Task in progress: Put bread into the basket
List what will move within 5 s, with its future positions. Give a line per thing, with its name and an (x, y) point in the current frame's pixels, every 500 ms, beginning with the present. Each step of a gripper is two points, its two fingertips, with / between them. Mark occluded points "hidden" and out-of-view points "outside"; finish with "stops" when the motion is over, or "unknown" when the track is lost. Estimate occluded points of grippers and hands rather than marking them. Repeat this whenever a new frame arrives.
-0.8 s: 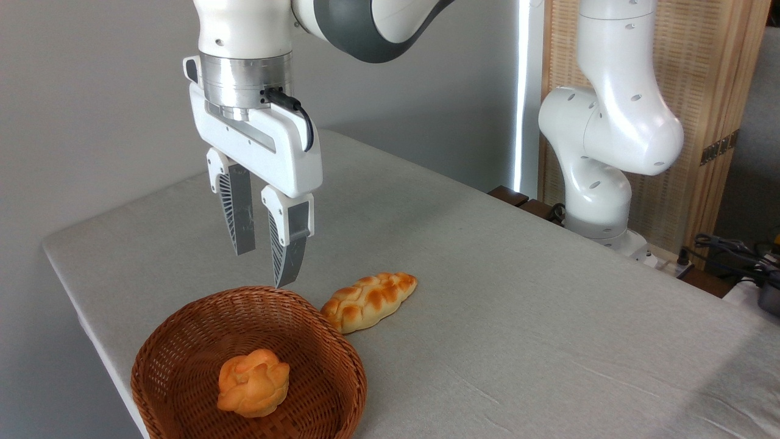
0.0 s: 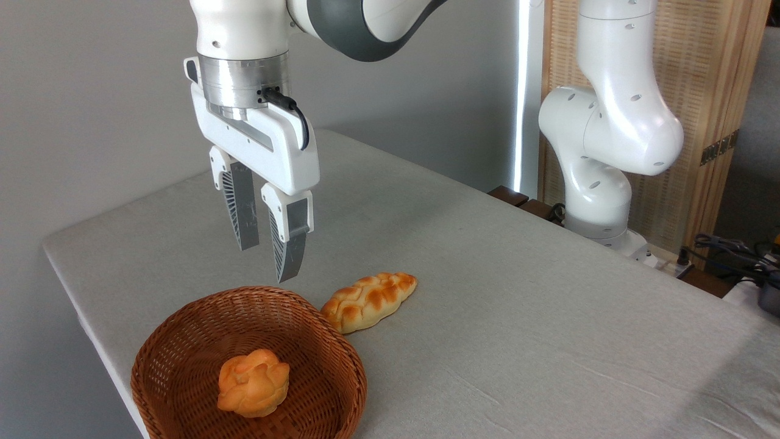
robot gripper: (250, 248)/(288, 280) (250, 248)/(288, 280) (251, 248)/(288, 280) (251, 248)/(289, 281) (252, 249)/(290, 281) (252, 250)/(290, 282) (258, 251)/(295, 283) (289, 254)/(327, 285) (328, 263)/(365, 293) (337, 280)/(369, 309) (341, 291)/(370, 320)

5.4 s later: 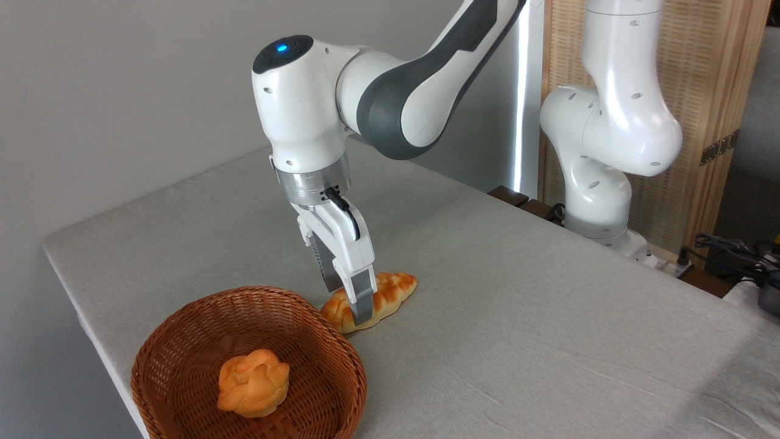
long braided bread: (367, 302) (367, 302) (367, 302) (364, 301) (369, 283) (333, 258) (285, 233) (223, 283) (219, 306) (218, 319) (224, 333)
robot gripper: (335, 289)/(363, 322) (336, 292)/(364, 324) (340, 299)/(368, 330) (343, 302)/(364, 326) (354, 280)/(373, 301) (320, 254)/(336, 276) (273, 229)/(288, 251) (212, 273)/(223, 302) (206, 298)/(220, 331) (204, 309)/(220, 346) (205, 312)/(223, 352)

